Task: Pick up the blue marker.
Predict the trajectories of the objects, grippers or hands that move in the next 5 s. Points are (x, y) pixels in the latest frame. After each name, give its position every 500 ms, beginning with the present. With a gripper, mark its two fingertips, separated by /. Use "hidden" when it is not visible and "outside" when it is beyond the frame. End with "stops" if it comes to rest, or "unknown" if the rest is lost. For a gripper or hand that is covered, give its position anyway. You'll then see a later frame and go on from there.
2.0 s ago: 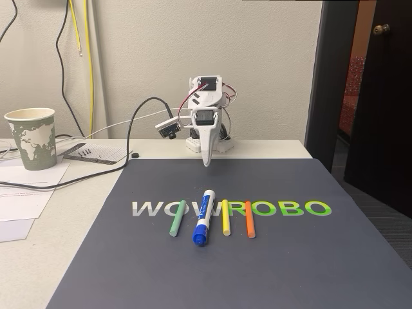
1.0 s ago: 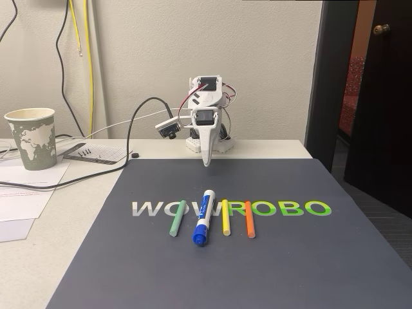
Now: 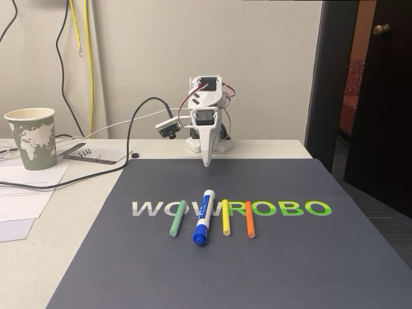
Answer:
gripper: (207, 166)/(207, 166) (206, 161)/(206, 161) (198, 145)/(198, 144) (194, 153)/(194, 153) (183, 149)/(183, 149) (168, 138)/(168, 138) (164, 141)/(164, 141) (163, 145)/(163, 145) (157, 155)/(157, 155) (155, 167)/(155, 167) (166, 175)/(166, 175)

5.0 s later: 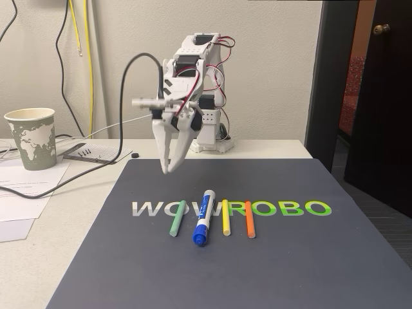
gripper: (166, 175)/(166, 175) (185, 174)/(185, 174) (198, 167)/(198, 167) (201, 171)/(203, 171) (203, 173)/(205, 174) (203, 175)/(204, 175) (202, 183)/(202, 183) (210, 195)/(210, 195) (210, 201)/(211, 201) (206, 203)/(218, 204) (206, 203)/(218, 204)

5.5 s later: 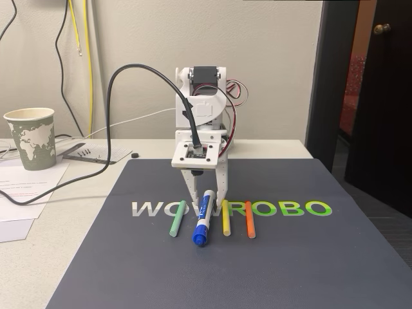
gripper: (201, 206)/(214, 206) (194, 208)/(211, 209) (200, 204)/(216, 205) (203, 204)/(223, 205) (206, 204)/(222, 205) (211, 202)/(235, 203) (215, 202)/(239, 203) (224, 201)/(247, 202) (198, 201)/(222, 204) (187, 202)/(214, 205) (197, 208)/(225, 212)

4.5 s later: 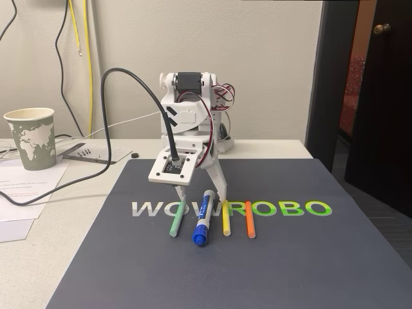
yellow chalk stick: (226, 218) (226, 218) (226, 218) (226, 218) (223, 218) (219, 218) (217, 218) (212, 217) (209, 216) (206, 216) (203, 216)
gripper: (187, 202)/(214, 205) (197, 208)/(225, 212) (198, 210)/(225, 213) (198, 211)/(225, 215) (200, 213)/(227, 217) (201, 213)/(225, 217) (201, 213)/(218, 216) (201, 213)/(215, 215) (202, 213)/(212, 214) (202, 212)/(210, 214) (202, 212)/(207, 213)

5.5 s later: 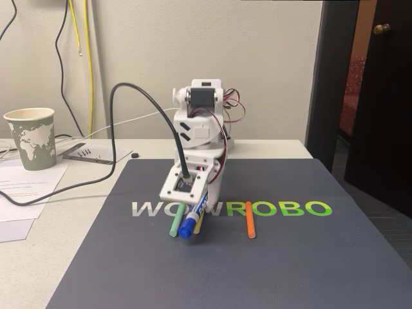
blue and white marker: (196, 211) (189, 170) (187, 121) (195, 78) (196, 55) (194, 55) (192, 53) (195, 44) (199, 59) (201, 94) (200, 111)
gripper: (200, 210)/(205, 211) (193, 186)/(198, 186) (198, 136)/(203, 136) (211, 94)/(213, 91) (212, 78)/(213, 73) (208, 84)/(207, 80) (207, 99)/(207, 95) (208, 58)/(207, 54) (213, 69)/(212, 66) (214, 112)/(214, 109) (213, 127)/(213, 124)

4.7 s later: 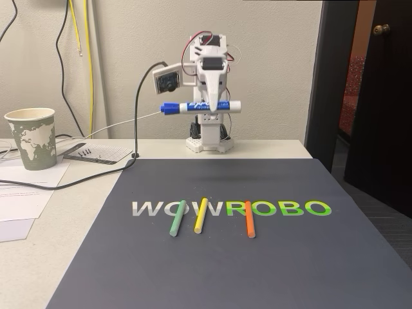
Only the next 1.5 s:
blue and white marker: (201, 108) (199, 113) (197, 118) (195, 124)
gripper: (215, 120)/(214, 116) (213, 134)/(213, 130) (211, 136)/(210, 132) (209, 136)/(209, 132)

